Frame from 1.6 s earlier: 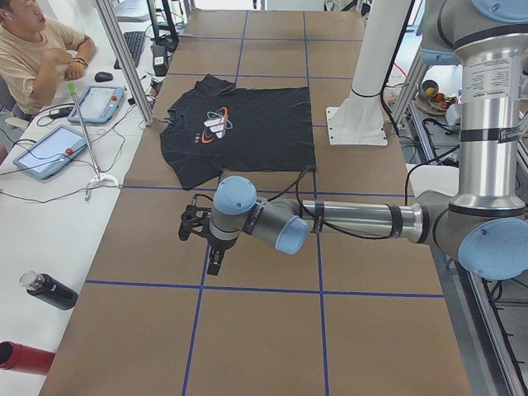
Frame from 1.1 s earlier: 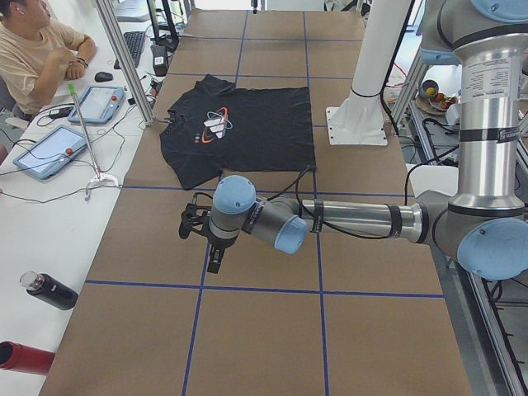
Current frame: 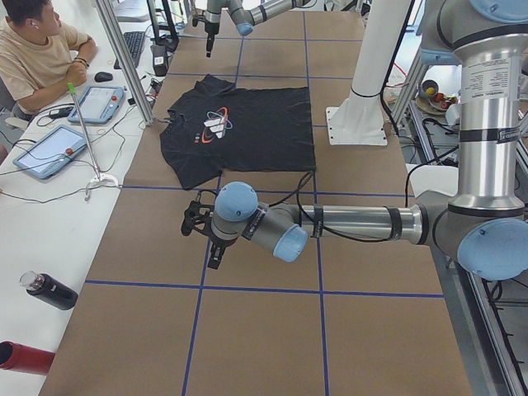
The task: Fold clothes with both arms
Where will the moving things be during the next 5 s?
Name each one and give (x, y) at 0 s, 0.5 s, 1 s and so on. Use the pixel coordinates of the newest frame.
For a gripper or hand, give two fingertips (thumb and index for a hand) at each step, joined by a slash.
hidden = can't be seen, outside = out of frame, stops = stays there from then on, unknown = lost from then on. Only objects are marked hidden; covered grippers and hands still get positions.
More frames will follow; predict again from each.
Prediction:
robot's left gripper: (214, 260)/(223, 232) (213, 260)/(222, 232) (213, 259)/(222, 231) (213, 259)/(222, 231) (213, 259)/(222, 231) (213, 259)/(223, 232) (213, 259)/(223, 231) (215, 255)/(225, 228) (216, 254)/(226, 226) (209, 249)/(220, 222) (180, 226)/(193, 202)
robot's right gripper: (209, 58)/(211, 51) (204, 70)/(205, 62) (205, 74)/(206, 67) (207, 76)/(208, 70) (208, 77)/(209, 72) (208, 75)/(208, 74) (206, 73)/(206, 73) (205, 79)/(206, 79) (204, 94)/(204, 94) (203, 99)/(203, 99) (204, 98)/(207, 95)

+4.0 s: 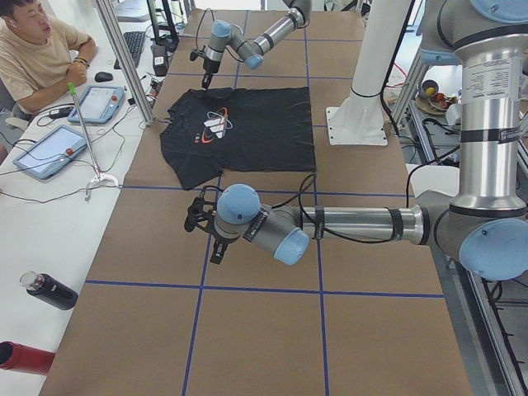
robot's left gripper: (216, 254)/(226, 226) (208, 249)/(219, 222) (180, 225)/(193, 201) (177, 191)/(189, 172) (176, 188)/(183, 171) (183, 190)/(187, 178) (186, 191)/(189, 181) (187, 190)/(189, 183) (186, 179)/(186, 179) (191, 144)/(191, 144) (195, 130)/(195, 130)
robot's right gripper: (204, 94)/(204, 94) (203, 99)/(203, 99) (205, 98)/(207, 95) (223, 80)/(227, 75) (235, 68)/(239, 64) stops

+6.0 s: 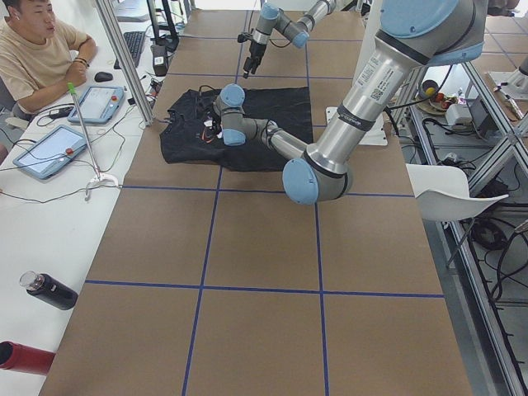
human hand on the left: (80, 66)/(86, 71) (80, 66)/(86, 71) (80, 66)/(86, 71) (80, 66)/(86, 71) (80, 66)/(86, 71) (80, 66)/(86, 71) (80, 66)/(86, 71) (81, 66)/(86, 72) (83, 66)/(89, 72) (90, 68)/(98, 73) (98, 69)/(108, 74)
robot's left gripper: (212, 129)/(212, 110) (218, 127)/(219, 107) (220, 128)/(220, 108) (220, 129)/(220, 109) (220, 130)/(219, 111) (220, 132)/(219, 113) (222, 131)/(219, 111) (247, 136)/(242, 116) (276, 143)/(268, 126) (299, 153)/(290, 136) (316, 164)/(307, 148)
robot's right gripper: (246, 78)/(253, 74) (278, 81)/(286, 76) (295, 86)/(303, 81) (303, 89)/(309, 84) (305, 91)/(311, 86) (306, 91)/(310, 88) (310, 88)/(310, 88) (314, 85)/(315, 85) stops

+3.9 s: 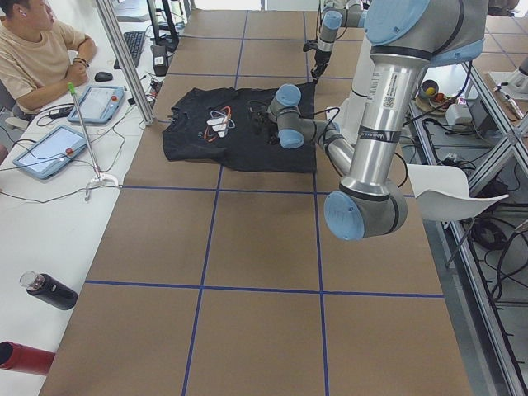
human hand on the left: (81, 66)/(87, 72) (88, 67)/(96, 73) (96, 69)/(105, 74) (102, 70)/(113, 75) (104, 69)/(114, 74) (104, 69)/(115, 74) (104, 69)/(115, 74) (99, 66)/(110, 70) (82, 69)/(91, 72) (61, 81)/(67, 87) (51, 88)/(56, 94)
robot's left gripper: (270, 142)/(262, 124) (292, 149)/(284, 133) (313, 161)/(303, 145) (319, 171)/(310, 156) (318, 174)/(311, 163) (317, 173)/(311, 164) (316, 172)/(312, 166) (314, 167)/(314, 167) (321, 150)/(321, 150) (330, 134)/(330, 134) (312, 125)/(312, 125)
robot's right gripper: (315, 84)/(315, 84) (313, 83)/(313, 83) (312, 82)/(312, 82) (312, 82)/(312, 82) (312, 82)/(312, 82) (312, 82)/(312, 82) (312, 82)/(312, 82) (312, 83)/(312, 83) (318, 78)/(318, 77) (323, 71)/(323, 71) (301, 66)/(301, 66)

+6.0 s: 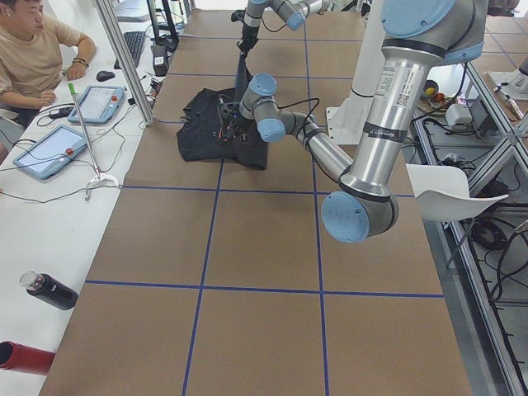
human hand on the right: (67, 72)/(68, 79) (64, 73)/(65, 80) (53, 72)/(58, 78) (42, 72)/(51, 75) (34, 71)/(43, 75) (27, 70)/(36, 74) stops
robot's left gripper: (233, 138)/(233, 138) (214, 143)/(214, 143) (200, 153)/(200, 153) (195, 162)/(195, 162) (192, 162)/(192, 162) (191, 165)/(190, 163) (188, 161)/(187, 153) (189, 155)/(188, 147) stops
robot's right gripper: (245, 57)/(245, 57) (222, 66)/(222, 66) (212, 75)/(212, 75) (211, 78)/(212, 78) (209, 78)/(209, 78) (206, 80)/(206, 80) (200, 75)/(205, 75) (222, 68)/(235, 69) (246, 82)/(258, 81) (254, 88)/(264, 86) (258, 90)/(261, 89)

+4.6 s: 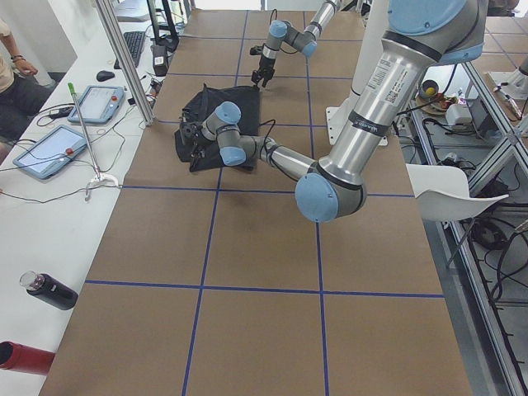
black printed T-shirt: (219, 128) (219, 127) (219, 127) (232, 122) (247, 119) (263, 117) (271, 116) stops
human hand on the right: (26, 70)/(35, 74) (26, 70)/(35, 74) (26, 70)/(35, 74) (28, 70)/(37, 73) (36, 72)/(45, 75) (48, 76)/(57, 79) (51, 65)/(59, 69) (47, 43)/(54, 46) (52, 58)/(59, 63) outside outside
robot's left gripper: (190, 155)/(188, 147) (190, 155)/(188, 147) (190, 155)/(188, 147) (191, 153)/(189, 145) (194, 143)/(192, 135) (202, 136)/(201, 127) (217, 135)/(215, 126) (240, 148)/(237, 136) (258, 154)/(254, 143) (261, 159)/(257, 148) (261, 160)/(257, 149)
robot's right gripper: (255, 89)/(264, 87) (259, 90)/(260, 89) (260, 87)/(260, 87) (271, 79)/(271, 79) (306, 83)/(306, 83) (335, 86)/(337, 84) (315, 81)/(323, 76) (275, 72)/(286, 70) (260, 68)/(270, 67) (256, 70)/(266, 68) (255, 70)/(266, 68)

